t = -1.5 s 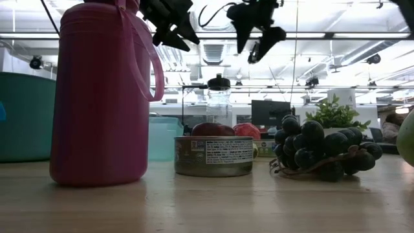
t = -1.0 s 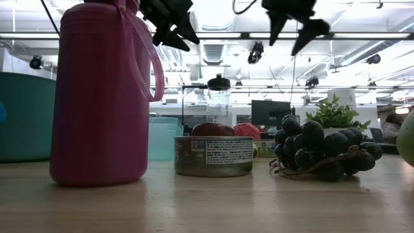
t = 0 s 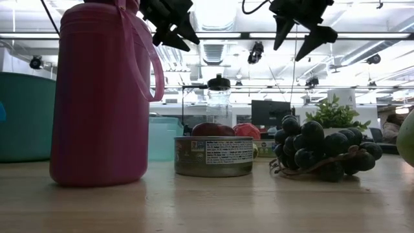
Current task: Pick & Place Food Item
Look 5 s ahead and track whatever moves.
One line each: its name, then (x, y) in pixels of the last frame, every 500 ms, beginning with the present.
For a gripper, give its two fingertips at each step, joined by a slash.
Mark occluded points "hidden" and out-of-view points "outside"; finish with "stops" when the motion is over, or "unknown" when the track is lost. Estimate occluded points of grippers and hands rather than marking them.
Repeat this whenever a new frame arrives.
robot's left gripper: (190, 50)/(199, 43) (190, 50)/(199, 43) (190, 50)/(199, 43) (190, 50)/(199, 43) (190, 50)/(199, 43) (190, 50)/(199, 43) (190, 46)/(199, 37) (190, 44)/(199, 36) (201, 53)/(210, 46) (209, 58)/(221, 49) (210, 60)/(221, 52)
robot's right gripper: (275, 50)/(295, 61) (270, 56)/(291, 65) (265, 58)/(286, 69) stops

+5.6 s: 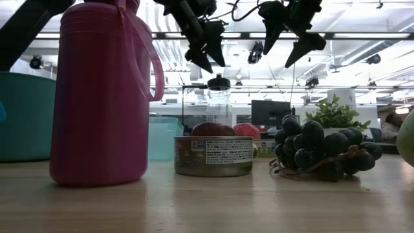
clear bottle with black cap: (219, 115) (219, 115) (219, 115) (219, 115) (219, 115) (219, 115) (219, 115) (220, 115) (220, 115) (220, 115) (218, 105)
robot's left gripper: (213, 73)/(223, 66) (214, 82)/(226, 76) (214, 85)/(225, 79) (212, 81)/(224, 74) (212, 78)/(223, 72) (211, 82)/(222, 76) (209, 90)/(220, 86) (212, 87)/(224, 83) (214, 87)/(223, 83) (214, 87)/(222, 83) (212, 78)/(220, 74)

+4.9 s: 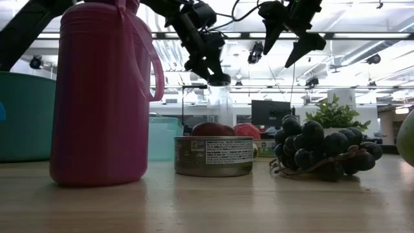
clear bottle with black cap: (221, 110) (206, 85) (186, 87) (166, 89) (146, 91) hidden hidden hidden hidden hidden hidden
robot's left gripper: (213, 82)/(222, 77) (195, 53)/(204, 48) (154, 38)/(167, 35) (143, 48)/(157, 48) (143, 65)/(157, 64) (136, 76)/(150, 76) (114, 77)/(130, 76) (108, 81)/(124, 80) (108, 86)/(124, 86) (109, 91)/(125, 91) (109, 89)/(125, 88)

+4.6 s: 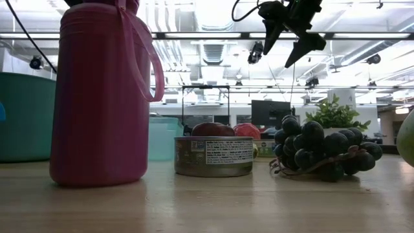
robot's left gripper: (109, 91)/(125, 91) (109, 89)/(125, 88) (105, 89)/(127, 88) (116, 73)/(136, 70) (135, 43)/(151, 34) (129, 22)/outside (133, 23)/outside outside outside outside outside

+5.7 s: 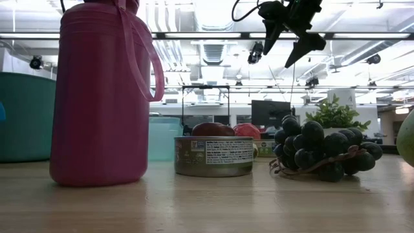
pink bottle with strap: (103, 83) (103, 83) (103, 83) (103, 83) (103, 83) (104, 83) (104, 83) (104, 83) (108, 63) (114, 36) (125, 24)
robot's left gripper: outside (116, 6)/outside (114, 18)/outside (116, 21)/outside (114, 30)/outside (114, 30)/outside (112, 25)/outside (111, 23)/outside (109, 22)/outside outside outside

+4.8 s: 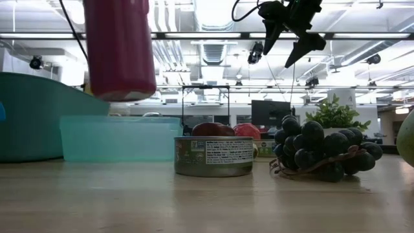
pink bottle with strap: (118, 21) (130, 35) (143, 53) (146, 65) (147, 82) (147, 96) (147, 103) (147, 111) (146, 117) (144, 121) (145, 121)
robot's left gripper: outside (120, 5)/outside (132, 30)/(141, 24) (136, 41)/(146, 38) (143, 61)/(151, 60) (142, 75)/(151, 74) (142, 85)/(150, 84) (142, 93)/(150, 91) (141, 97)/(149, 95) stops

